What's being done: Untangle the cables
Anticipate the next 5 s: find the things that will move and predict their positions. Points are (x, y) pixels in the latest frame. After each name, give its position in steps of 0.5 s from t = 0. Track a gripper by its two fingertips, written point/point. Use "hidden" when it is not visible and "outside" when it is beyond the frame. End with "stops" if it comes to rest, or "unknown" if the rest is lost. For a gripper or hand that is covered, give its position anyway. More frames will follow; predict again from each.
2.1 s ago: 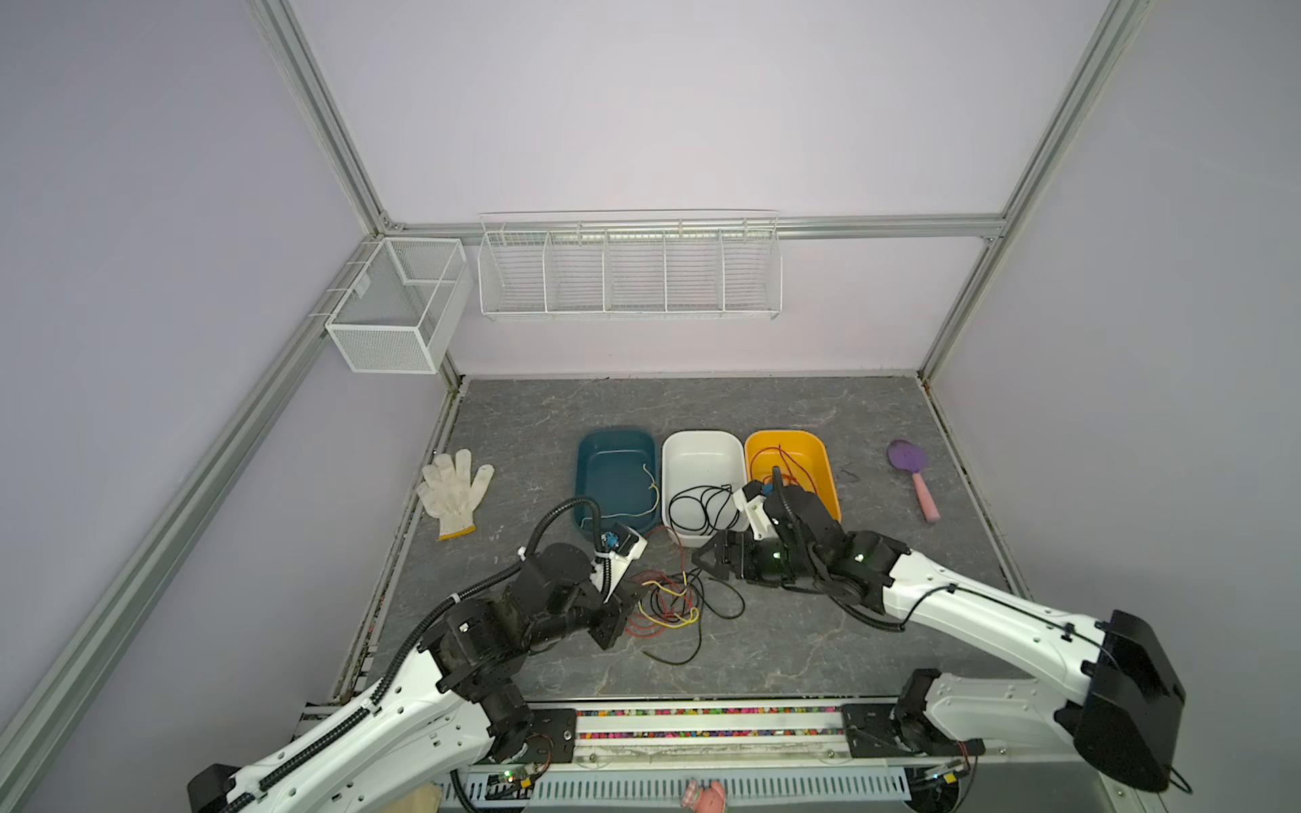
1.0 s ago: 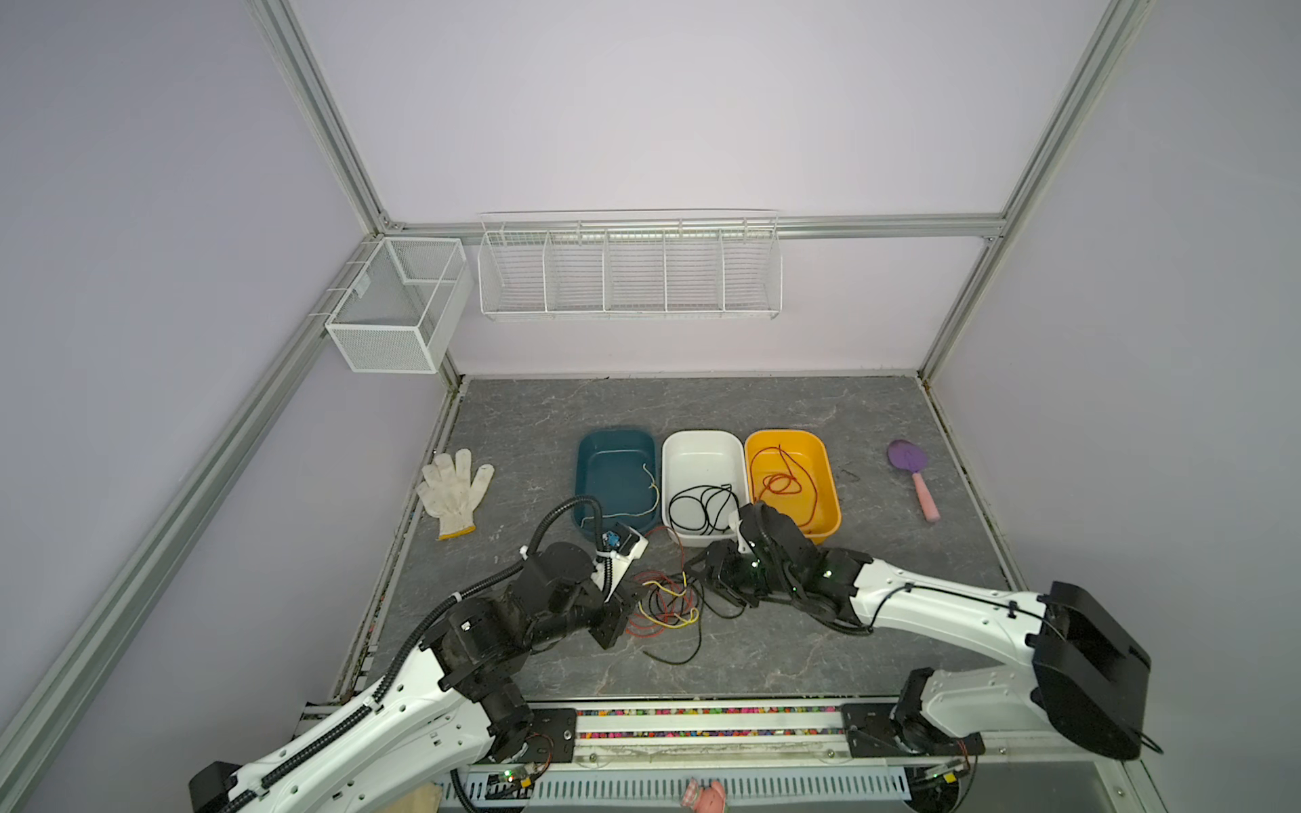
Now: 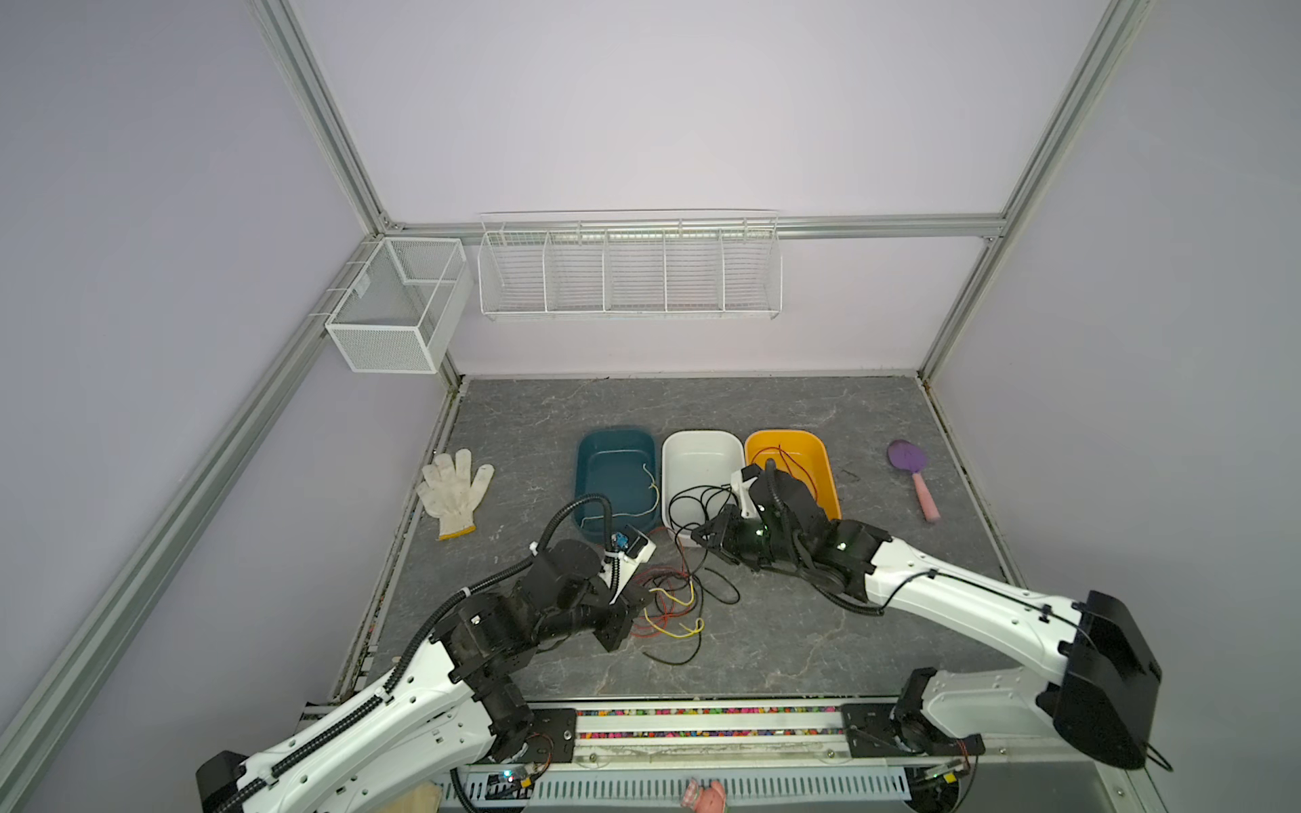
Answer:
yellow cable: (673, 612) (662, 592) (641, 547) (627, 508) stops
black cable: (703, 569) (738, 570) (764, 578) (762, 586) (757, 595) (754, 599) (754, 600) (753, 589) (752, 577) (750, 566) (747, 557)
black cable: (679, 616) (704, 601) (714, 593) (715, 594) (714, 595) (713, 597) (713, 598) (717, 601) (721, 604) stops
red cable: (673, 581) (694, 584) (703, 585) stops
left gripper: (648, 593)/(653, 600) (629, 587)/(633, 591) (611, 547)/(615, 551) (618, 498)/(624, 502) (620, 500)/(626, 502) (616, 500)/(636, 504) (622, 487)/(644, 491) (634, 516)/(649, 527) (647, 547)/(655, 566) (660, 579)/(660, 605) (684, 597)/(687, 620)
right gripper: (691, 533)/(693, 539) (751, 545)/(753, 551) (790, 564)/(792, 570) (785, 575)/(787, 581) (775, 587)/(777, 593) (769, 591)/(771, 597) (768, 591)/(770, 598) (769, 571)/(771, 577) (770, 548)/(772, 554) (770, 526)/(772, 532) (763, 515)/(765, 521)

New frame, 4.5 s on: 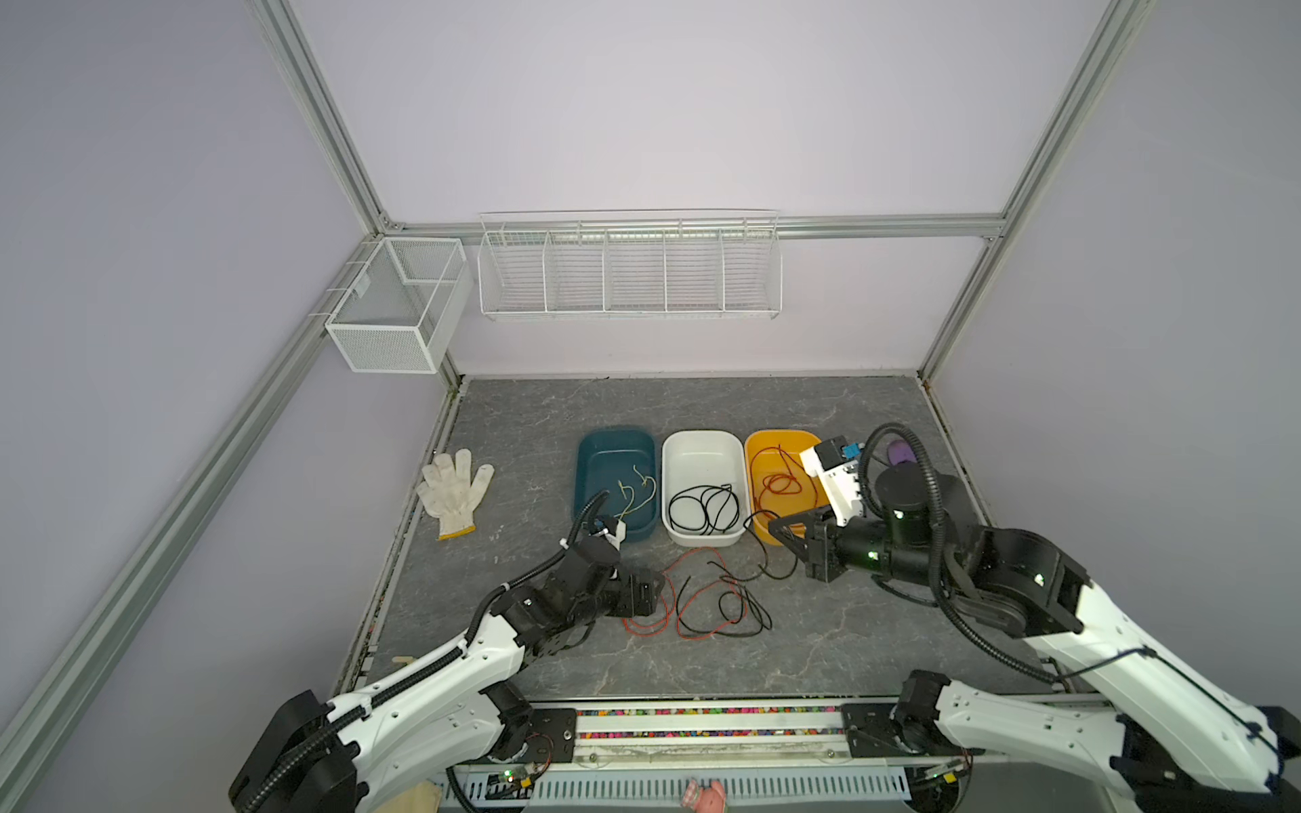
black cable: (750, 565) (746, 556) (743, 547) (742, 541) (743, 537) (756, 526) (790, 509) (785, 512) (747, 490) (721, 477) (702, 482)
black cable: (726, 608) (727, 609) (727, 611) (726, 613) (725, 616) (718, 623) (703, 629) (695, 630) stops
left gripper: (661, 581)/(661, 608) (686, 598)/(689, 620) (707, 615)/(708, 633) (713, 621)/(713, 632) (710, 620)/(711, 627) (702, 622)/(704, 628) (692, 623)/(694, 629) (681, 618)/(683, 624) (669, 618)/(671, 624) stops
right gripper: (770, 524)/(773, 530) (763, 514)/(765, 520) (756, 505)/(758, 511) (754, 501)/(756, 507) (757, 498)/(759, 504) (782, 485)/(784, 491) (823, 465)/(825, 472) (811, 453)/(813, 459) (764, 428)/(766, 434) (734, 418)/(736, 424) (718, 431)/(720, 437)

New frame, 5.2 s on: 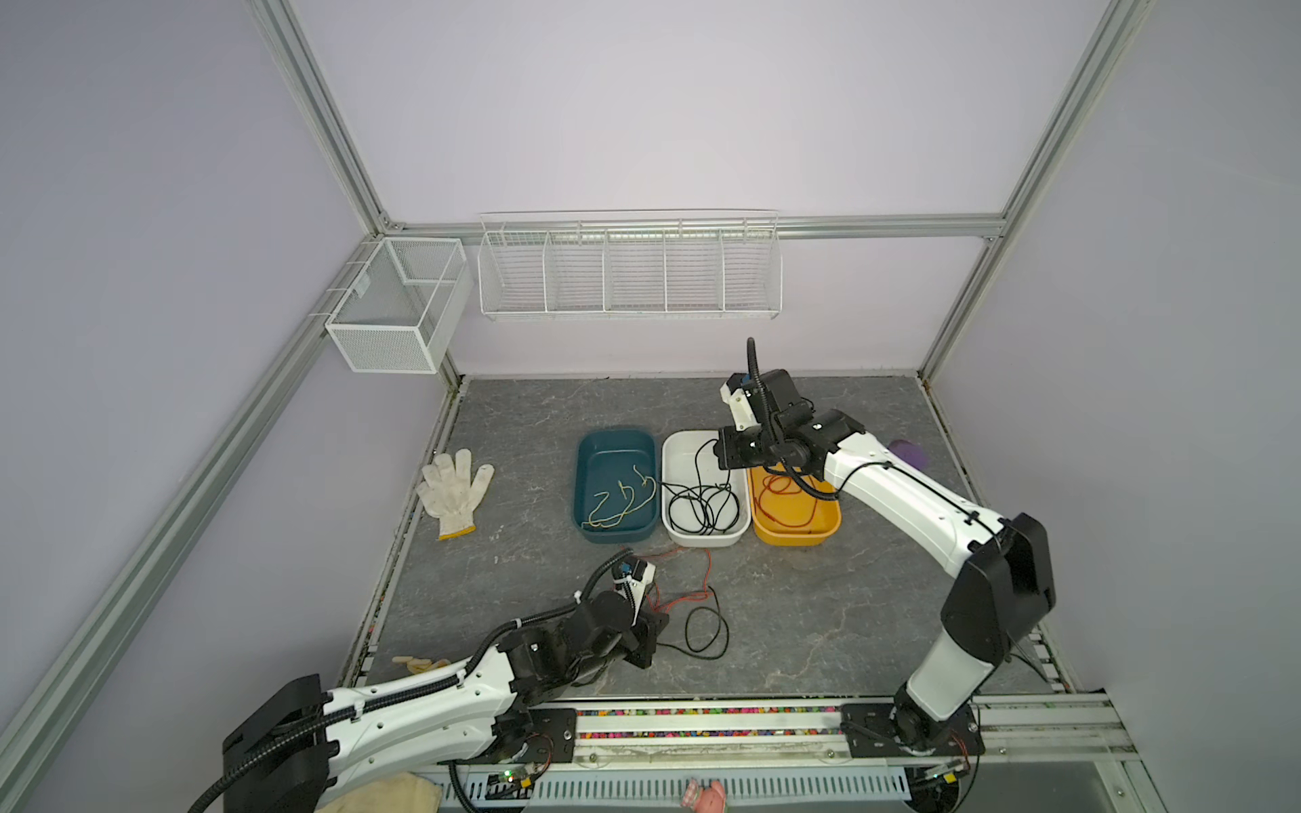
red cable: (683, 581) (683, 581) (683, 581) (683, 581) (683, 581) (678, 577) (672, 573) (678, 554) (711, 508) (784, 448) (842, 424)
left gripper: (665, 614)/(667, 620) (663, 614)/(665, 620) (663, 614)/(665, 620) (663, 614)/(665, 620) (663, 614)/(665, 620) (662, 601)/(665, 607) (661, 589)/(665, 593) (669, 562)/(672, 566) (700, 511)/(702, 517) (776, 456)/(778, 462) (828, 432)/(830, 438)
right gripper: (716, 443)/(718, 449) (717, 460)/(719, 466) (710, 475)/(713, 482) (706, 477)/(711, 489) (709, 474)/(718, 492) (715, 520)/(729, 541) (720, 567)/(741, 590) (736, 591)/(760, 619) (771, 583)/(792, 617) (818, 581)/(835, 622) (842, 578)/(855, 622)

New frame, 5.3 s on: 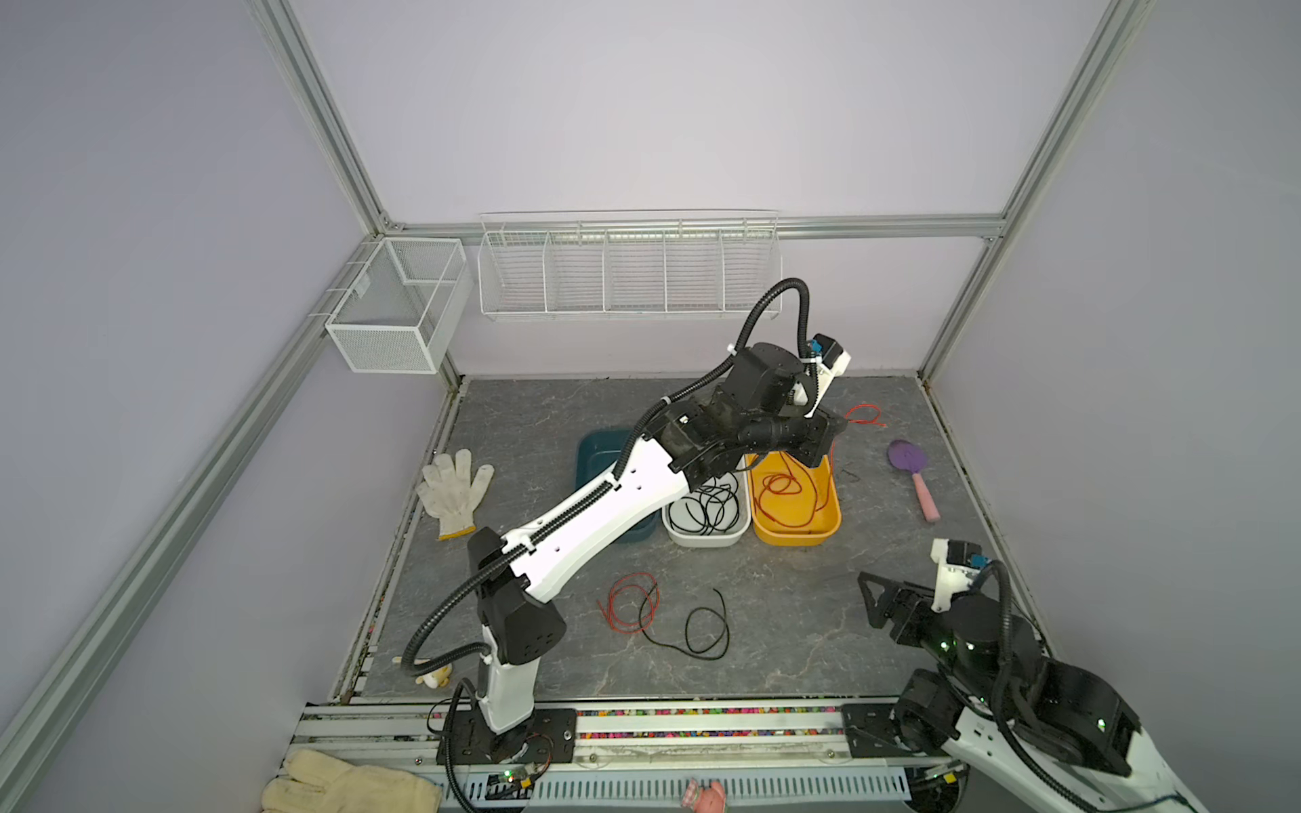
red cable: (854, 421) (827, 441) (806, 468) (795, 485) stops
left gripper: (842, 421)/(844, 427) (823, 435)/(825, 441) (804, 467)/(806, 473) (797, 487)/(799, 493) (792, 497)/(794, 503) (783, 501)/(791, 504) (774, 490)/(791, 486) (711, 506)/(730, 493) (652, 542)/(670, 524) (611, 595)/(625, 576) (615, 600)/(629, 580)
right gripper: (860, 575)/(872, 622) (858, 577)/(870, 624) (858, 577)/(870, 624) (854, 577)/(866, 624) (853, 577)/(864, 622) (852, 577)/(864, 622) (850, 579)/(862, 624) (804, 593)/(824, 630) (763, 605)/(787, 634) (734, 612)/(758, 633) (728, 612)/(744, 630)

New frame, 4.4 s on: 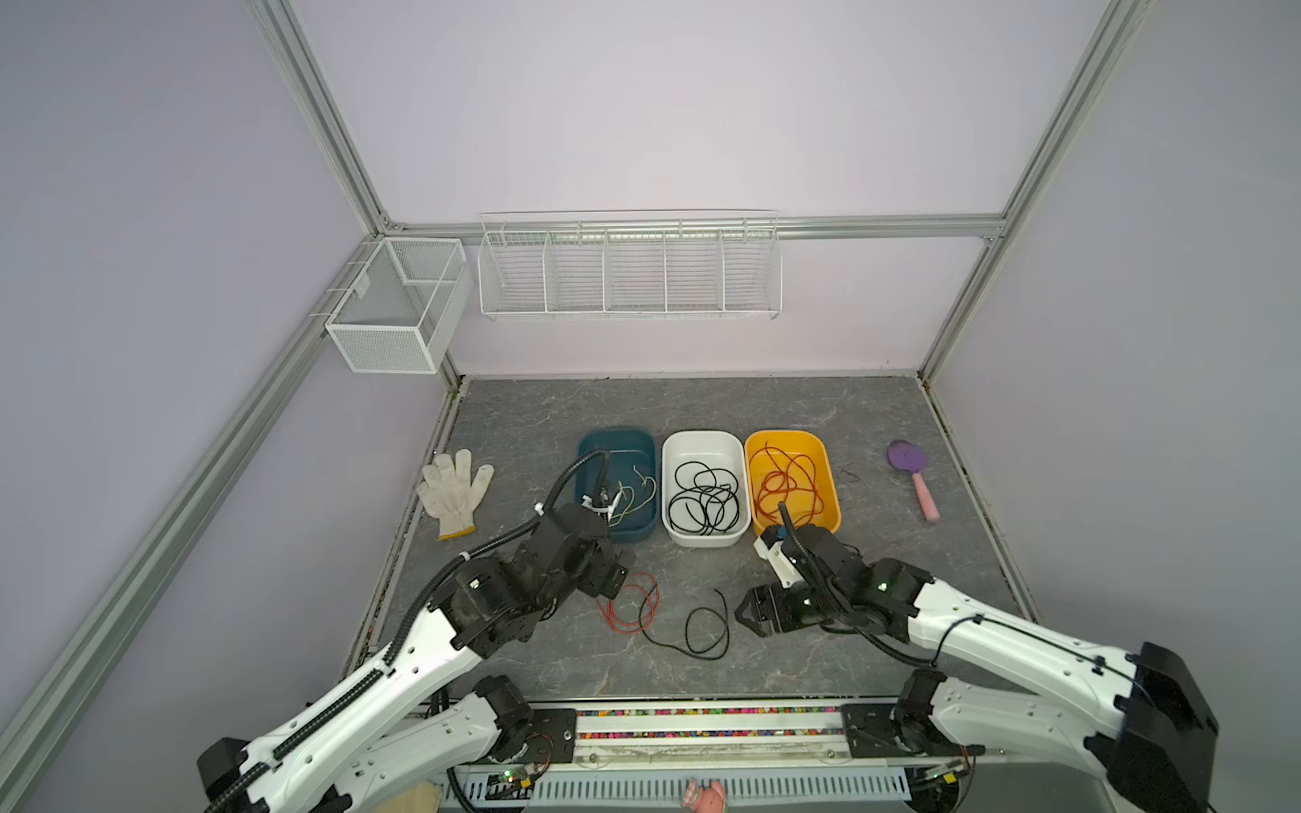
black cable: (691, 628) (691, 628) (691, 628) (703, 617) (722, 600) (746, 577) (757, 545) (751, 498) (747, 462) (742, 449) (718, 469)
left gripper: (610, 593)/(624, 575) (614, 599)/(628, 579) (618, 604)/(633, 584) (622, 606)/(636, 586) (624, 608)/(638, 587) (624, 608)/(638, 587) (624, 609)/(638, 589) (625, 616)/(640, 596) stops
right gripper: (736, 612)/(760, 634) (729, 612)/(747, 631) (722, 612)/(733, 627) (734, 601)/(741, 612) (758, 583)/(762, 589) (773, 555)/(777, 561) (780, 515)/(783, 522) (772, 472)/(774, 478) (759, 439)/(761, 445) (746, 423)/(748, 429) (730, 440)/(732, 446)

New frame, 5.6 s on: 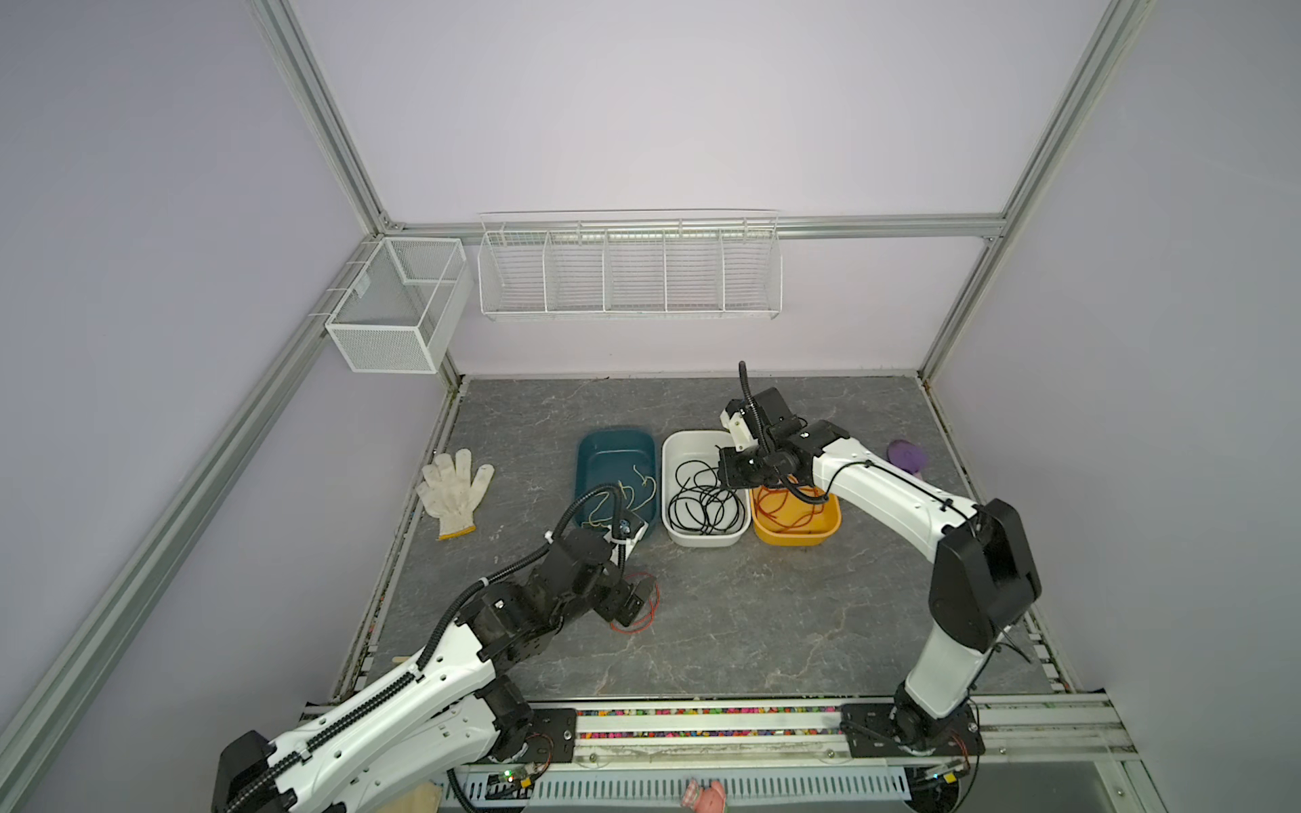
right gripper: (718, 470)/(720, 476) (709, 480)/(716, 492) (706, 481)/(715, 498) (703, 483)/(714, 503) (690, 511)/(703, 534) (668, 563)/(682, 585) (648, 608)/(664, 630) (643, 606)/(659, 629) (640, 605)/(656, 627) stops

